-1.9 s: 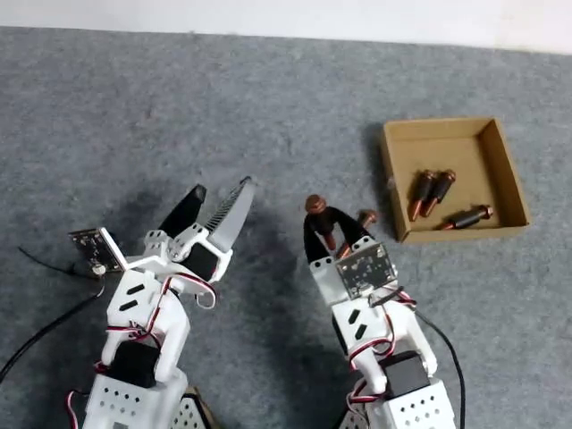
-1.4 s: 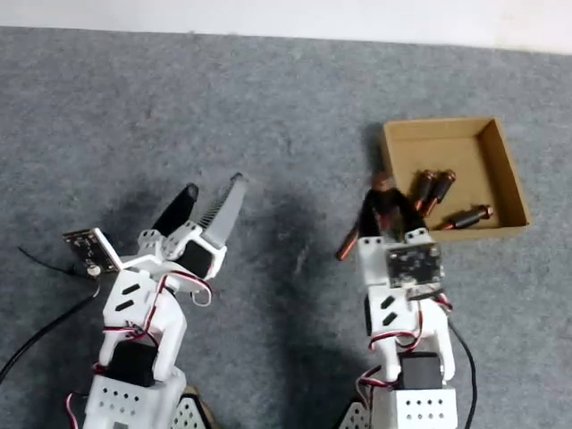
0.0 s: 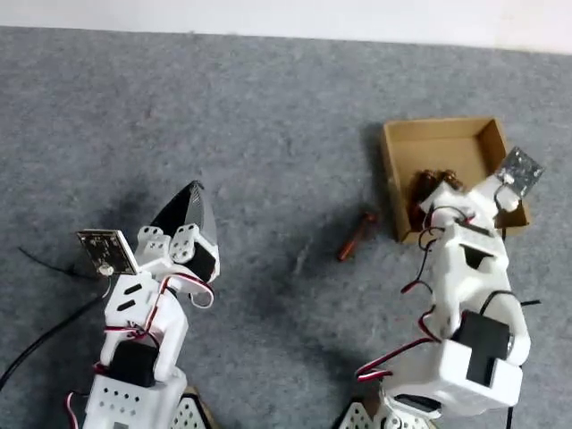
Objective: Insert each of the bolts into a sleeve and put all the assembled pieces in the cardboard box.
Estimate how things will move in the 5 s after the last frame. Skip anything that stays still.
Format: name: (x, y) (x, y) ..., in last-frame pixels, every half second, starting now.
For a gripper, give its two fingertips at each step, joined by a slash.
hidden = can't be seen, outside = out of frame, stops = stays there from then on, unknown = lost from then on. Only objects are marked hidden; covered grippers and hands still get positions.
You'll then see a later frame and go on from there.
left gripper: (195, 182)/(200, 184) (195, 182)/(200, 184) (195, 182)/(200, 184) (155, 181)/(161, 182) (60, 187)/(66, 188) (0, 225)/(0, 223) stops
right gripper: (439, 195)/(453, 207) (444, 194)/(462, 209) (432, 188)/(461, 212) (379, 195)/(416, 214) (267, 223)/(307, 221) (185, 255)/(225, 253) (169, 259)/(210, 257) (166, 261)/(204, 259) (172, 261)/(205, 260) stops

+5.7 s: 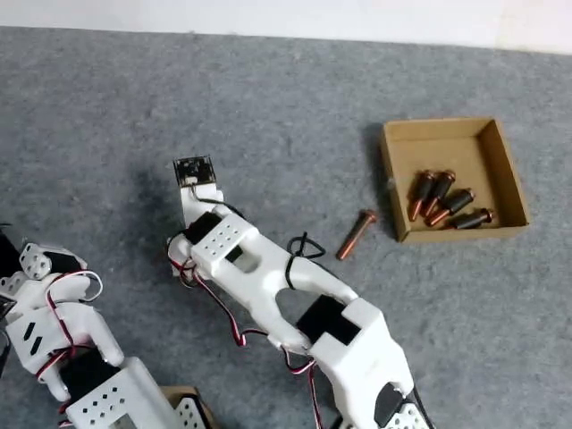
black sleeve: hidden hidden hidden hidden hidden (440, 233) (455, 237) (460, 239) (459, 240) (459, 240) (438, 233)
left gripper: (0, 224)/(0, 223) (0, 224)/(2, 224) (36, 220)/(39, 223) (124, 210)/(128, 218) (213, 200)/(218, 214) (284, 201)/(294, 219) (328, 220)/(350, 236) (348, 228)/(371, 242) (349, 229)/(369, 240) (352, 231)/(362, 237) (324, 213)/(334, 218)
right gripper: (178, 262)/(197, 260) (215, 224)/(235, 222) (263, 204)/(283, 203) (326, 210)/(345, 211) (389, 217)/(408, 219) (432, 222)/(452, 226) (448, 226)/(467, 231) (454, 228)/(473, 232) (452, 230)/(471, 233) (452, 230)/(471, 233) (430, 223)/(450, 225)

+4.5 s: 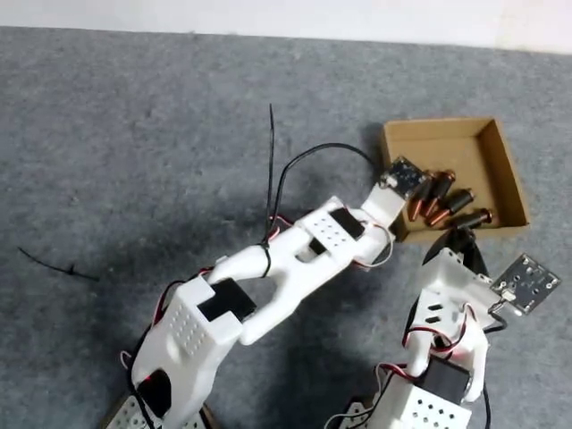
copper bolt: hidden hidden (316, 200) (266, 169) (255, 173) (266, 184) (269, 191) (272, 192) (268, 191) (259, 201) (263, 207)
black sleeve: (459, 240) (438, 233) (394, 220) (334, 210) (282, 229) (282, 232) (285, 231) (284, 235) (295, 230) (319, 219) (330, 216)
left gripper: (352, 231)/(362, 237) (324, 213)/(334, 218) (316, 191)/(327, 196) (261, 163)/(274, 161) (248, 164)/(261, 160) (258, 177)/(271, 173) (262, 184)/(276, 182) (266, 184)/(280, 184) (262, 183)/(276, 184) (255, 194)/(267, 196) (258, 201)/(270, 202)
right gripper: (452, 230)/(471, 233) (430, 223)/(450, 225) (385, 209)/(404, 208) (324, 203)/(344, 198) (271, 223)/(290, 214) (270, 225)/(289, 216) (274, 223)/(293, 215) (273, 227)/(292, 219) (284, 223)/(303, 215) (308, 214)/(327, 206) (319, 211)/(338, 203)

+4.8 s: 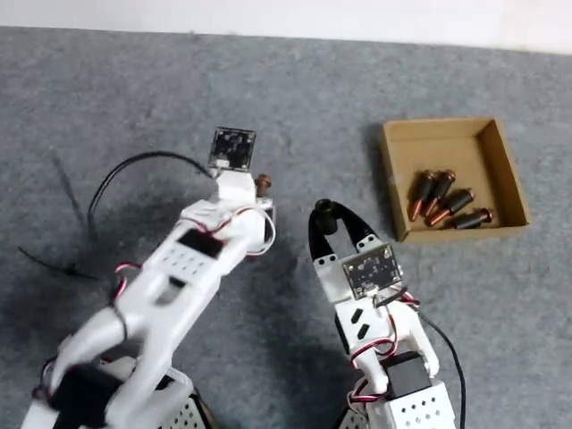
copper bolt: (260, 206) (267, 209) hidden (269, 215) (269, 215) (266, 205) (263, 193) (260, 181) (271, 177) (298, 195) (294, 194)
black sleeve: (326, 217) (336, 214) (336, 214) (336, 214) (336, 214) (333, 216) (330, 218) (327, 220) (323, 223) (314, 226) (307, 227)
left gripper: (256, 198)/(267, 200) (262, 204)/(273, 206) (263, 208)/(275, 210) (261, 210)/(281, 212) (264, 201)/(285, 205) (262, 192)/(280, 194) (258, 183)/(274, 183) (255, 174)/(267, 173) (261, 171)/(278, 171) (286, 192)/(303, 191) (282, 190)/(299, 189)
right gripper: (315, 212)/(334, 204) (324, 209)/(344, 201) (324, 209)/(344, 201) (324, 209)/(344, 201) (324, 209)/(344, 201) (322, 210)/(342, 203) (319, 212)/(338, 205) (316, 214)/(335, 206) (310, 217)/(330, 209) (302, 220)/(322, 212) (295, 221)/(314, 212)

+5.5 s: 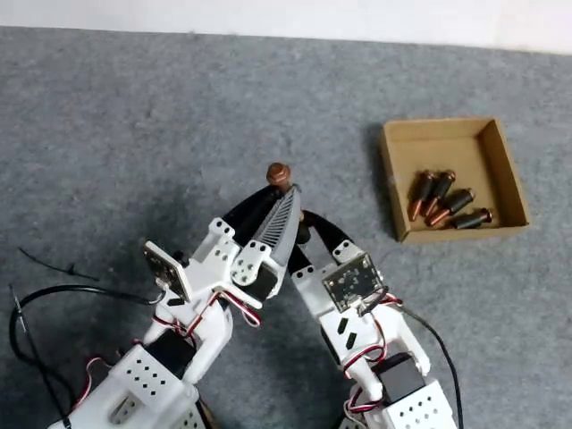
copper bolt: (290, 192) (287, 193) (284, 194) (281, 193) (279, 192) (277, 192) (277, 193) (278, 194) (281, 198) (291, 212) (301, 230)
left gripper: (277, 188)/(296, 186) (274, 189)/(292, 187) (272, 189)/(290, 188) (269, 188)/(287, 186) (267, 187)/(284, 185) (265, 187)/(282, 184) (265, 187)/(282, 183) (267, 189)/(283, 185) (270, 192)/(287, 190) (277, 200)/(296, 203) (281, 209)/(321, 221)

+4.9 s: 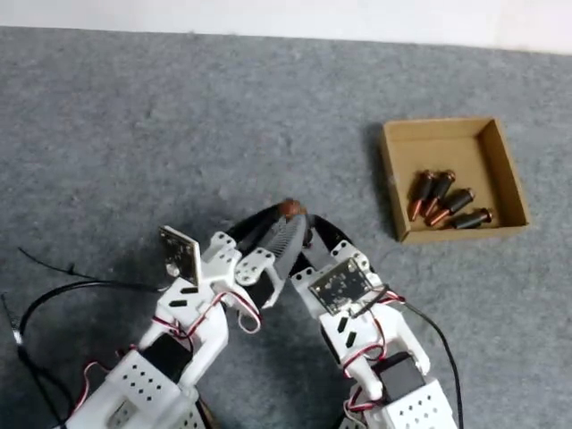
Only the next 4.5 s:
copper bolt: (299, 223) (311, 226) (329, 219) (375, 194) (415, 169) (427, 158) hidden (422, 178) stops
black sleeve: (302, 231) (311, 226) (329, 219) (375, 194) (407, 176) hidden hidden (426, 171) stops
left gripper: (282, 206)/(304, 214) (265, 202)/(307, 205) (245, 191)/(286, 188) (239, 187)/(260, 187) (238, 186)/(244, 189) (238, 186)/(244, 189) (236, 191)/(243, 194) (233, 204)/(239, 206) (199, 233)/(205, 235) (175, 258)/(182, 259)
right gripper: (290, 223)/(309, 215) (298, 219)/(318, 210) (317, 213)/(337, 204) (363, 188)/(384, 183) (405, 163)/(426, 163) (418, 158)/(439, 163) (405, 172)/(435, 178) (379, 184)/(426, 188) (368, 201)/(418, 205) (361, 221)/(408, 224)

